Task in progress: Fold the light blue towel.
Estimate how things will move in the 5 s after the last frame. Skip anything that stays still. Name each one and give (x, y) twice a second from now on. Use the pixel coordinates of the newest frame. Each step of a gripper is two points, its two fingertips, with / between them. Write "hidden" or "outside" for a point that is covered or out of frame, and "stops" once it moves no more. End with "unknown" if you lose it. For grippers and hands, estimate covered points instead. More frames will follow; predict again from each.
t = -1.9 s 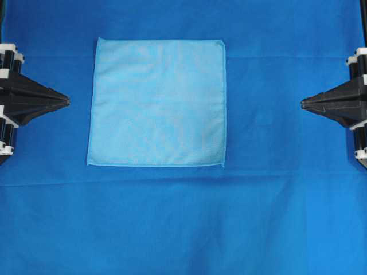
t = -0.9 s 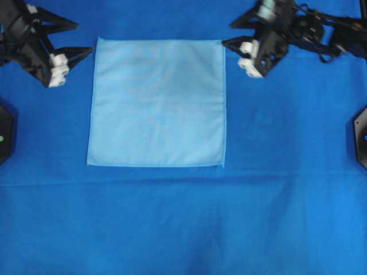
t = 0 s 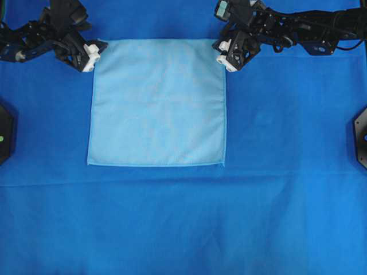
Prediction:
light blue towel: (158, 103) (158, 101) (158, 96) (158, 108) (157, 120) (157, 129) stops
robot's left gripper: (91, 22)/(111, 45) (101, 38)/(104, 42) (99, 24)/(101, 27) (101, 51)/(103, 55) (104, 111)/(105, 115) (99, 151)/(99, 155) (99, 153)/(99, 158) (104, 128)/(102, 160) (105, 81)/(110, 111) (103, 80)/(110, 108) (100, 93)/(102, 102)
robot's right gripper: (210, 50)/(224, 28) (216, 45)/(221, 37) (218, 38)/(223, 29) (216, 55)/(221, 46) (214, 115)/(217, 105) (216, 149)/(217, 138) (212, 150)/(214, 140) (209, 158)/(213, 126) (207, 104)/(218, 75) (211, 107)/(222, 80) (216, 104)/(220, 93)

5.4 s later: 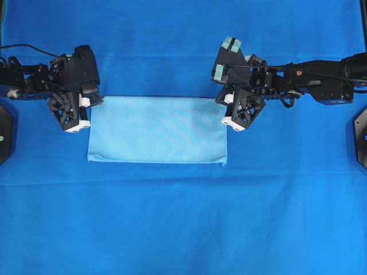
light blue towel: (158, 130) (163, 105) (170, 80) (182, 84) (199, 87) (212, 92) (256, 97) (243, 99) (213, 101) (211, 101) (205, 103)
robot's left gripper: (101, 97)/(102, 101) (109, 83)/(110, 88) (103, 69)/(104, 75) (127, 103)/(127, 108) (191, 149)/(190, 155) (215, 153)/(214, 159) (278, 164)/(276, 169) (254, 165)/(253, 170) (200, 163)/(200, 168) (195, 163)/(195, 168) (196, 142)/(192, 180)
robot's right gripper: (217, 103)/(220, 94) (219, 88)/(223, 79) (228, 65)/(232, 54) (227, 39)/(232, 29) (201, 6)/outside (203, 9)/outside (249, 15)/(255, 5) (235, 23)/(240, 13) (192, 27)/(195, 17) (190, 32)/(194, 21) (188, 38)/(199, 8)

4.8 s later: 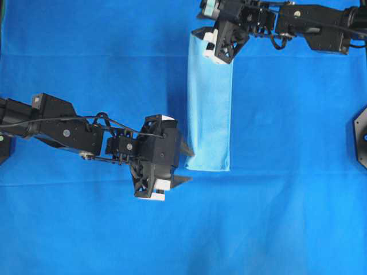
light blue towel: (210, 102) (197, 105) (197, 105) (197, 105) (197, 105) (197, 105) (197, 103) (196, 102) (198, 97) (199, 99) (198, 113)
robot's left gripper: (197, 154)/(193, 181) (185, 136)/(181, 174) (143, 84)/(144, 124) (119, 68)/(123, 107) (131, 51)/(139, 87) (161, 20)/(173, 51) (171, 25)/(183, 52) (176, 37)/(178, 42) (178, 31)/(180, 36) (176, 33)/(177, 38) (169, 79)/(170, 85)
robot's right gripper: (188, 38)/(198, 10) (193, 35)/(205, 3) (227, 60)/(238, 27) (247, 89)/(255, 55) (237, 69)/(248, 39) (222, 49)/(235, 23) (217, 56)/(229, 32) (222, 50)/(227, 41) (227, 42)/(232, 32) (225, 39)/(230, 29) (223, 84)/(227, 72)

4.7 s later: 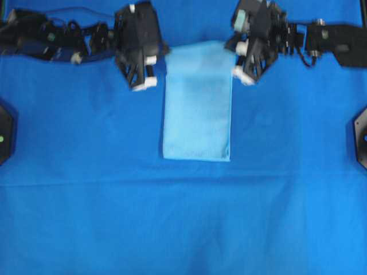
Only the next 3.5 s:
light blue towel: (198, 101) (197, 120) (197, 124) (197, 127) (197, 130) stops
robot's left gripper: (173, 47)/(174, 53) (170, 108)/(170, 114) (167, 141)/(166, 147) (169, 136)/(167, 153) (170, 133)/(167, 154) (143, 119)/(140, 142) (81, 101)/(78, 128) (52, 90)/(52, 115)
robot's right gripper: (222, 52)/(227, 41) (224, 105)/(228, 93) (225, 134)/(228, 122) (218, 141)/(221, 129) (209, 165)/(215, 133) (231, 149)/(235, 110) (297, 123)/(301, 80) (316, 122)/(320, 84)

